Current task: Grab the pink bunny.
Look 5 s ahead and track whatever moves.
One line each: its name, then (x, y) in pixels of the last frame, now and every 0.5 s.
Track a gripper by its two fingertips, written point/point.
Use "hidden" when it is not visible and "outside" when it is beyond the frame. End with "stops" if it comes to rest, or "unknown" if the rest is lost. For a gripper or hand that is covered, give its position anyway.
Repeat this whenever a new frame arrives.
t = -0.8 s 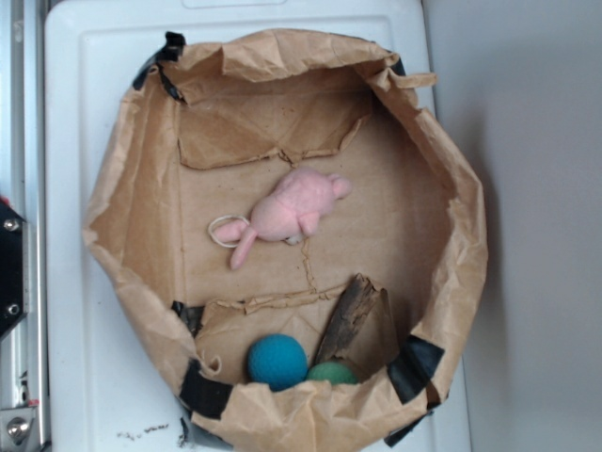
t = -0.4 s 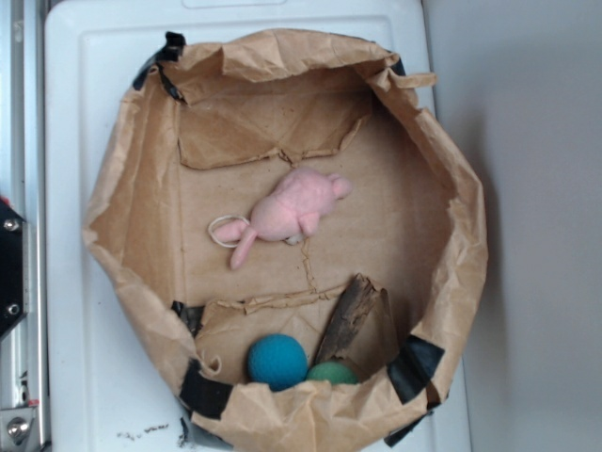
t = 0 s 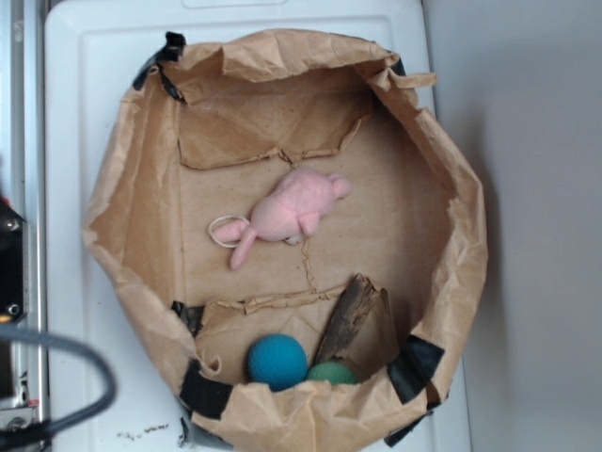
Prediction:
black robot gripper: outside outside (69, 225)/(87, 314) (171, 200)/(190, 286) (273, 174)/(293, 259) (262, 180)/(284, 261) (251, 186)/(275, 263) (254, 187)/(278, 263) (266, 185)/(291, 262) (279, 183)/(303, 260) (298, 186)/(316, 241)

